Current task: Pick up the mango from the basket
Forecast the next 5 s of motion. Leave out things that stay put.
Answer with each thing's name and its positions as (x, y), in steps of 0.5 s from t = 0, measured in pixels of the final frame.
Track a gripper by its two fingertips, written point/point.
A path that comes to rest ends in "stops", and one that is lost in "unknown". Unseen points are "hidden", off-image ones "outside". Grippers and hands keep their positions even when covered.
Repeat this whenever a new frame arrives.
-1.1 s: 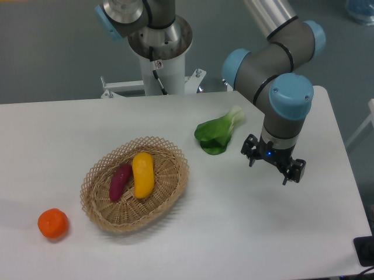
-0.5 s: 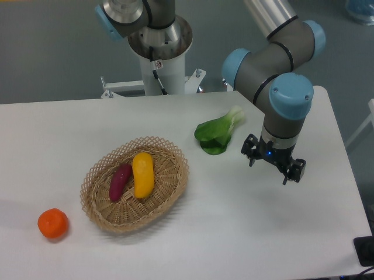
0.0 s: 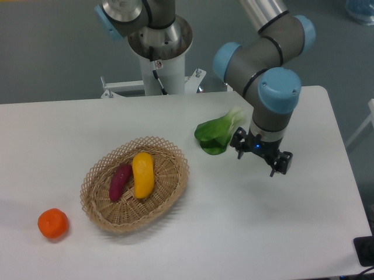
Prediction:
yellow mango: (143, 175) (143, 175) (143, 175) (143, 175) (143, 175) (143, 175) (143, 176) (144, 177) (159, 180) (185, 184) (211, 182)
gripper: (272, 173)/(242, 157) (244, 171)/(216, 155) (213, 171)/(184, 157) (178, 179)/(147, 167) (159, 177)/(129, 165) (161, 176)/(132, 165) (157, 178)/(132, 170) (150, 175)/(140, 172) (164, 175)/(154, 172) (192, 184)/(180, 182) (221, 181)/(208, 177)

